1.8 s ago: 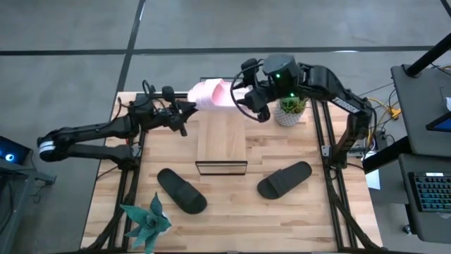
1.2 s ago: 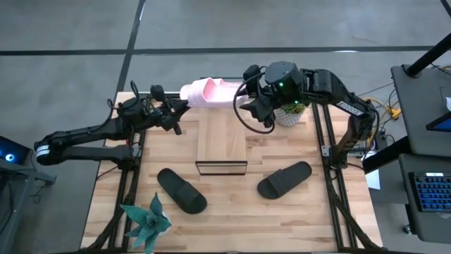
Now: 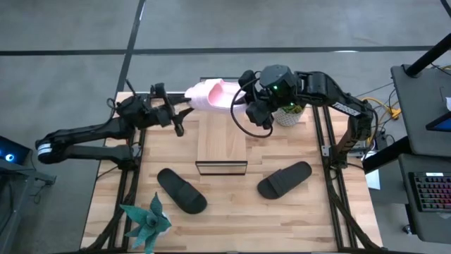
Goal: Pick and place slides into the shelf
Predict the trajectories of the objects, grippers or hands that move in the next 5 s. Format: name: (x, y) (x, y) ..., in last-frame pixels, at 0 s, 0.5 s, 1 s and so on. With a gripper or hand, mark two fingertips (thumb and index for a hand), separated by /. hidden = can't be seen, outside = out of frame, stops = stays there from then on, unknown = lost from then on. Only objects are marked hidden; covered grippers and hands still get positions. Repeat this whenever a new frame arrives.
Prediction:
pink slide sandal: (218, 99) (218, 107) (216, 107) (221, 109) (222, 111) (221, 109) (223, 108) (224, 108) (224, 107) (224, 107) (226, 111)
robot's left gripper: (193, 99)/(195, 105) (177, 99)/(181, 111) (176, 103)/(180, 115) (178, 104)/(181, 116) (184, 105)/(187, 117) (185, 106)/(188, 118) (187, 106)/(190, 118) (188, 107)/(191, 118) stops
robot's right gripper: (236, 106)/(235, 104) (232, 110)/(231, 109) (230, 109)/(229, 107) (241, 117)/(241, 115) (237, 115)/(236, 114) (236, 110)/(235, 108) (243, 111)/(241, 102) (246, 111)/(244, 102) (251, 113)/(249, 103) (250, 112)/(249, 102) (254, 123)/(252, 111)

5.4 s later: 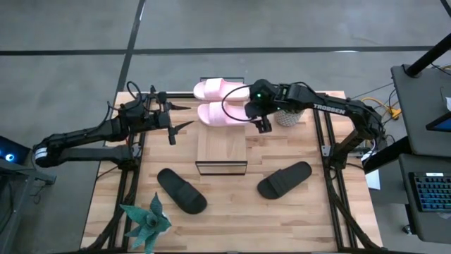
human hand: outside outside (270, 250)/(259, 252) (269, 250)/(258, 252) (263, 248)/(252, 252) (261, 238)/(249, 248) (257, 234)/(238, 250) (257, 233)/(237, 250) (258, 234)/(237, 251) (261, 235)/(239, 251) (266, 237)/(243, 250)
robot's right gripper: (250, 121)/(247, 107) (233, 115)/(227, 104) (224, 109)/(219, 102) (221, 105)/(220, 104) (217, 103)/(217, 103) (219, 103)/(219, 103) (216, 103)/(216, 103) (215, 98)/(215, 98) (217, 99)/(217, 99) (216, 101)/(216, 100) (217, 104)/(214, 99)

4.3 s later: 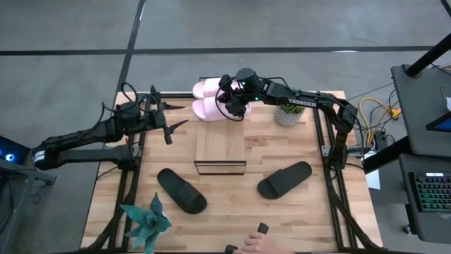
human hand: (259, 234)/(237, 251) (264, 236)/(241, 250) (269, 238)/(245, 250) (275, 239)/(249, 249) (286, 246)/(272, 253) (288, 247)/(274, 253) (289, 247)/(276, 253) outside outside outside outside
robot's left gripper: (185, 107)/(188, 118) (188, 109)/(190, 120) (188, 109)/(190, 120) (192, 115)/(193, 126) (200, 125)/(200, 125) (199, 124)/(199, 124) (200, 119)/(200, 119) (198, 117)/(198, 117) (190, 115)/(191, 117) (190, 119)/(191, 129) (187, 131)/(187, 140)
robot's right gripper: (216, 100)/(216, 100) (216, 104)/(214, 100) (218, 99)/(215, 93) (223, 87)/(221, 82) (228, 77)/(228, 71) (228, 78)/(228, 72) (229, 79)/(229, 74) (230, 81)/(229, 76) (241, 79)/(241, 74) (258, 97)/(259, 91) (259, 126)/(261, 118)

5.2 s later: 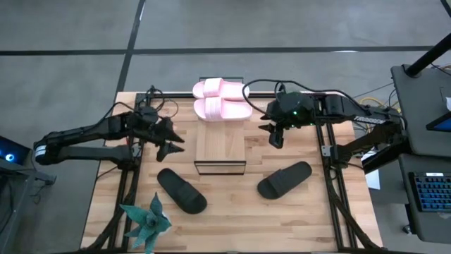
black slide sandal: (182, 191) (182, 191) (182, 191) (182, 191) (182, 191) (182, 192) (182, 192) (178, 195) (171, 182) (166, 162) (178, 145)
robot's left gripper: (184, 142)/(184, 149) (177, 164)/(179, 168) (179, 172)/(183, 178) (179, 181)/(183, 186) (178, 188)/(183, 194) (181, 193)/(184, 198) (182, 195)/(183, 198) (177, 203)/(177, 203) (169, 190)/(169, 190) (164, 171)/(164, 171) (179, 140)/(179, 140)
robot's right gripper: (259, 126)/(260, 119) (259, 129)/(260, 122) (259, 128)/(260, 121) (259, 128)/(260, 121) (259, 128)/(260, 121) (260, 128)/(260, 122) (260, 128)/(260, 122) (260, 128)/(260, 122) (260, 128)/(260, 122) (256, 130)/(256, 124) (240, 139)/(239, 134)

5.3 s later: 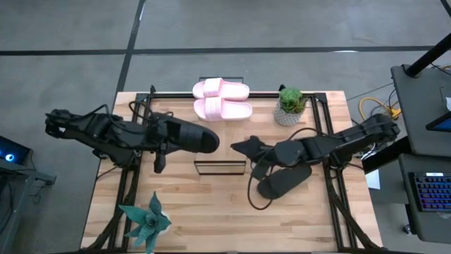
black slide sandal: (185, 135) (189, 135) (195, 139) (200, 140) (202, 140) (216, 133) (229, 133) (230, 144) (223, 144) stops
robot's left gripper: (185, 144)/(185, 144) (191, 144)/(191, 144) (199, 152)/(199, 152) (200, 151)/(200, 151) (204, 148)/(204, 152) (203, 141)/(201, 153) (200, 134)/(200, 145) stops
robot's right gripper: (233, 147)/(231, 146) (227, 148)/(223, 149) (225, 143)/(220, 145) (223, 146)/(218, 147) (222, 145)/(222, 145) (240, 137)/(240, 137) (252, 138)/(251, 137) (252, 143)/(251, 142) (242, 142)/(242, 142) (243, 144)/(241, 141) (242, 142)/(239, 134)

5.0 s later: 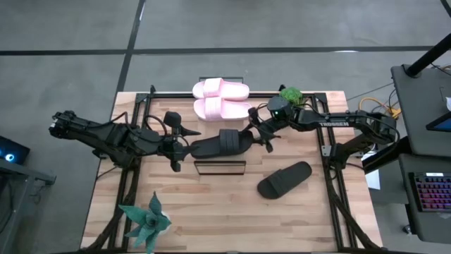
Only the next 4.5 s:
robot's right gripper: (242, 142)/(239, 134) (249, 151)/(243, 140) (256, 150)/(249, 138) (258, 150)/(250, 137) (253, 150)/(245, 139) (251, 146)/(246, 138) (246, 146)/(240, 138) (242, 146)/(237, 138) (241, 143)/(240, 142) (241, 144)/(241, 144)

